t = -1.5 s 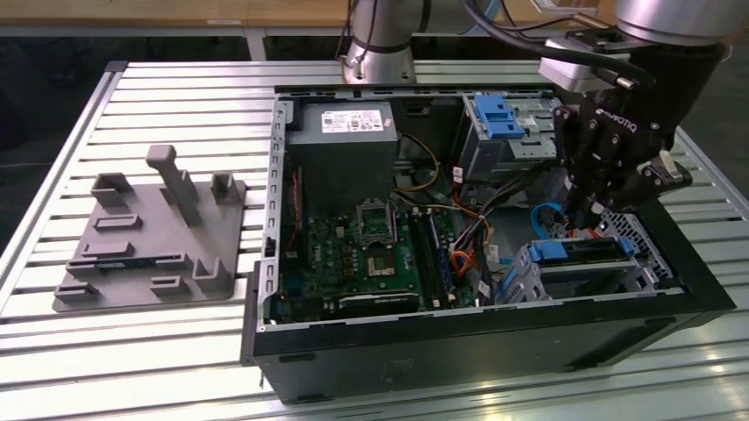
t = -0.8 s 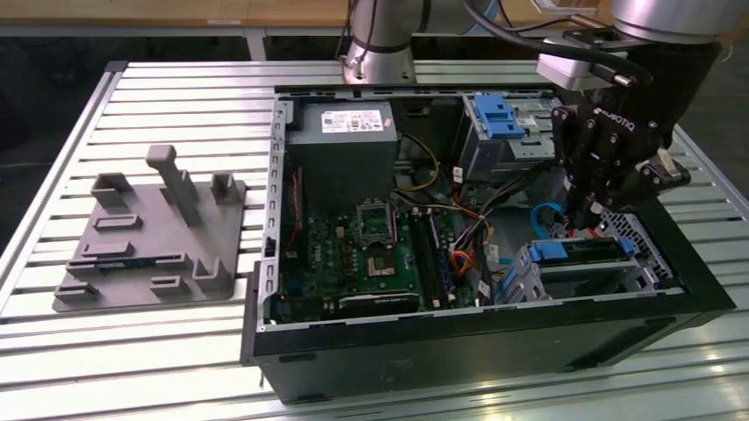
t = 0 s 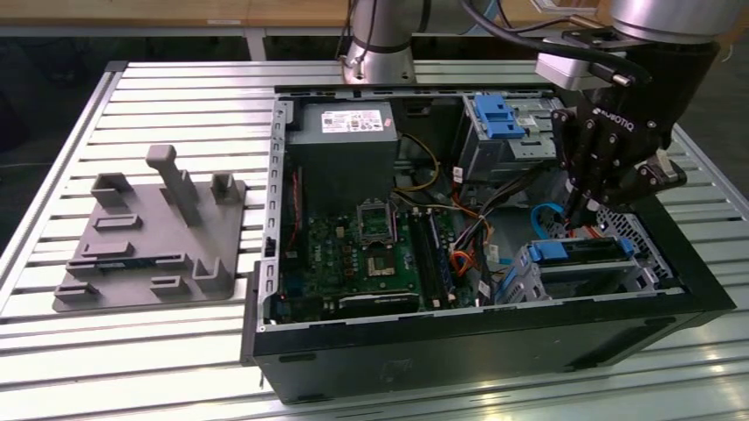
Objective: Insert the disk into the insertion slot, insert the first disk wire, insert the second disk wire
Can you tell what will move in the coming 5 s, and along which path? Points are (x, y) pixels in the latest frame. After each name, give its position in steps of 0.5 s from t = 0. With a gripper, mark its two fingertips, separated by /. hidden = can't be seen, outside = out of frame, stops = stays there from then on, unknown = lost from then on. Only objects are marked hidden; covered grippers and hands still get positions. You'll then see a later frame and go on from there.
gripper: (572, 220)/(578, 226) (572, 221)/(578, 227) (573, 222)/(577, 226) (571, 218)/(575, 222) (568, 214)/(571, 218) (565, 214)/(568, 218) (562, 214)/(565, 217) (557, 205)/(559, 210) (553, 199)/(555, 203) (558, 197)/(560, 201) (565, 199)/(567, 203)

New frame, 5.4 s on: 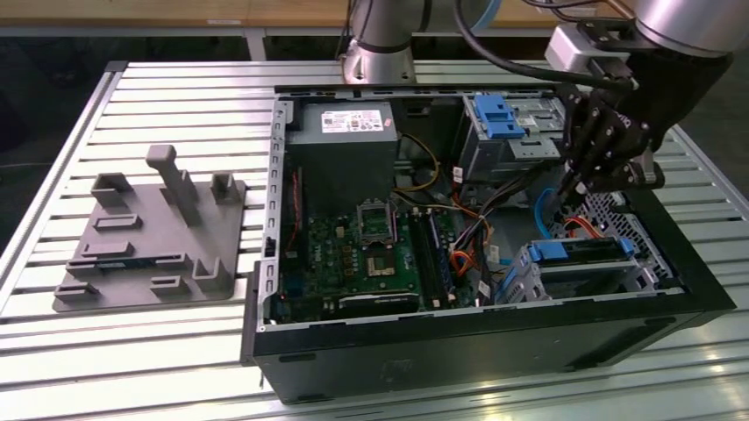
gripper: (564, 199)/(567, 204) (565, 201)/(568, 206) (566, 201)/(568, 206) (573, 203)/(575, 208) (576, 210)/(578, 215) (577, 215)/(580, 220) (578, 218)/(580, 223) (578, 218)/(580, 223) (581, 220)/(583, 224) stops

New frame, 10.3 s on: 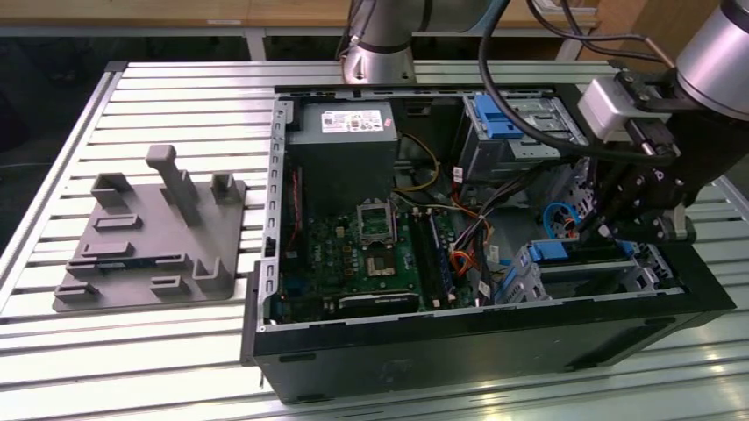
gripper: (585, 238)/(588, 243) (585, 239)/(587, 244) (584, 240)/(586, 245) (583, 241)/(586, 246) (583, 243)/(585, 248) (582, 243)/(585, 249) (580, 235)/(590, 257) (585, 215)/(602, 251) (592, 197)/(611, 232) (599, 193)/(611, 216) (602, 201)/(606, 208)

